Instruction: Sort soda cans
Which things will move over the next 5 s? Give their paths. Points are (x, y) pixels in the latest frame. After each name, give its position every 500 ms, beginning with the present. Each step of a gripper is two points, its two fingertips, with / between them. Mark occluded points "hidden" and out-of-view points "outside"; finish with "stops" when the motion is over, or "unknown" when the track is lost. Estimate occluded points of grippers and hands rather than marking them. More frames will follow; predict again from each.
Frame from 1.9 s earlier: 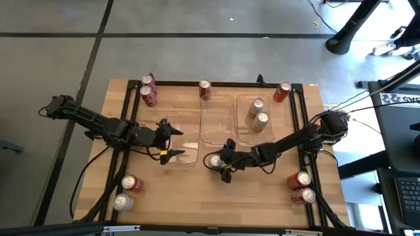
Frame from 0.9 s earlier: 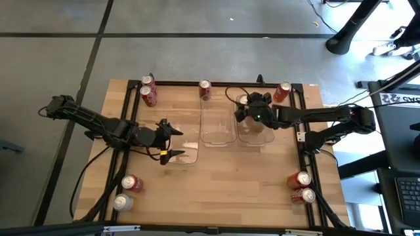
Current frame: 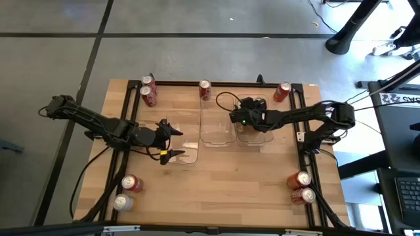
robot's left gripper: (183, 135)/(185, 151) (183, 135)/(185, 151) (183, 135)/(185, 151) (183, 135)/(186, 150) (174, 132)/(177, 149) (143, 154)/(147, 168) (123, 181)/(131, 197) (109, 190)/(122, 202) (114, 194)/(126, 208) (118, 195)/(125, 211) (121, 195)/(126, 210)
robot's right gripper: (236, 106)/(246, 102) (234, 108)/(248, 102) (237, 105)/(251, 97) (234, 111)/(244, 100) (224, 152)/(228, 135) (217, 161)/(220, 145) stops

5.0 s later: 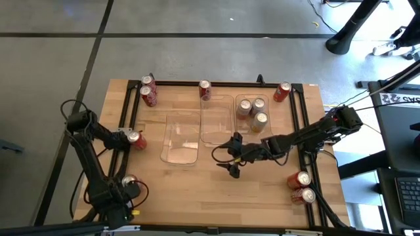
robot's left gripper: (121, 195)/(126, 210) (122, 195)/(126, 208) (140, 194)/(145, 208) (172, 174)/(175, 187) (186, 172)/(188, 185) (193, 170)/(195, 183) (197, 169)/(198, 182) (202, 168)/(204, 182) (203, 168)/(204, 182) (201, 166)/(203, 182) (185, 160)/(187, 177)
robot's right gripper: (216, 164)/(219, 148) (217, 166)/(219, 149) (223, 183)/(223, 165) (224, 184)/(227, 168) (218, 181)/(221, 167) (208, 177)/(208, 176) (204, 179)/(204, 179) (205, 178)/(205, 178) (205, 180)/(205, 178) (206, 182)/(206, 175) (198, 182)/(200, 166)

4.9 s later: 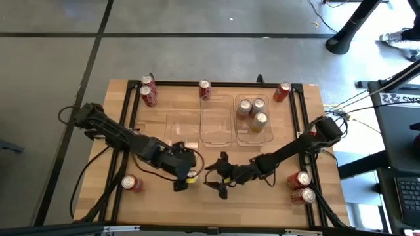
silver soda can: (193, 176) (193, 176) (194, 176) (194, 176) (197, 172) (224, 147) (244, 119) (249, 121) stops
robot's left gripper: (191, 161)/(192, 178) (172, 168)/(175, 184) (181, 168)/(184, 184) (186, 166)/(189, 182) (184, 168)/(186, 184) (183, 167)/(184, 183) (183, 164)/(185, 180) stops
robot's right gripper: (202, 182)/(204, 168) (191, 184)/(193, 167) (189, 183)/(192, 166) (188, 182)/(191, 167) (191, 178)/(194, 165) (218, 148)/(224, 135) (238, 118)/(248, 110) (243, 118)/(254, 113) (242, 118)/(252, 114) (238, 120)/(253, 115) (237, 117)/(250, 108)

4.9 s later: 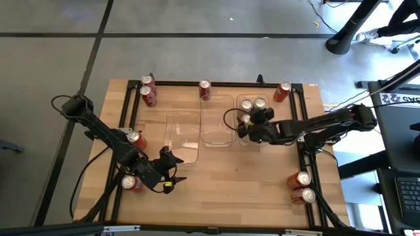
red soda can: (282, 92) (282, 92) (282, 92) (282, 92) (282, 92) (281, 91) (280, 90) (280, 88) hidden (230, 90) (222, 107)
robot's left gripper: (184, 162)/(187, 178) (185, 150)/(188, 165) (186, 126)/(191, 140) (186, 120)/(190, 134) stops
robot's right gripper: (237, 117)/(251, 109) (242, 102)/(257, 91) (262, 80)/(277, 73) (276, 80)/(292, 77) (276, 85)/(291, 82) (276, 90)/(290, 87) (275, 93)/(287, 89) (276, 92)/(287, 88) (272, 77)/(283, 73) (238, 87)/(247, 80) (224, 109)/(230, 98)

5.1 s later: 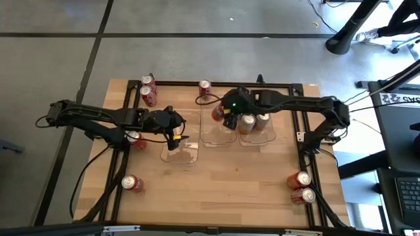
robot's left gripper: (186, 122)/(189, 136) (186, 122)/(189, 136) (186, 122)/(189, 137) (186, 122)/(189, 137) (186, 122)/(188, 137) (186, 123)/(188, 138) (179, 122)/(181, 136) (171, 115)/(174, 128) stops
robot's right gripper: (224, 112)/(229, 101) (224, 112)/(228, 102) (222, 114)/(228, 102) (223, 113)/(229, 100) (217, 105)/(225, 92) (209, 104)/(217, 90) (203, 88)/(213, 75) (198, 82)/(209, 71) (199, 89)/(209, 81) (200, 90)/(210, 82) (201, 85)/(208, 78)

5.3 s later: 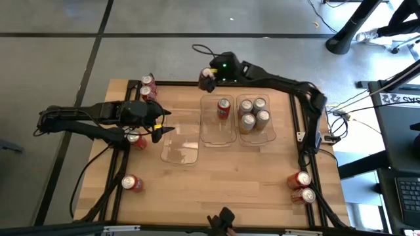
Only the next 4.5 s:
dark red soda can: (205, 79) (207, 93) (208, 103) (208, 106) (207, 106) (203, 100) (191, 116) (188, 124) stops
robot's right gripper: (202, 79)/(210, 72) (204, 97)/(211, 88) (204, 102)/(211, 95) (203, 105)/(210, 98) (203, 105)/(210, 98) (199, 101)/(206, 93) (185, 124)/(189, 112) (185, 124)/(190, 113) stops

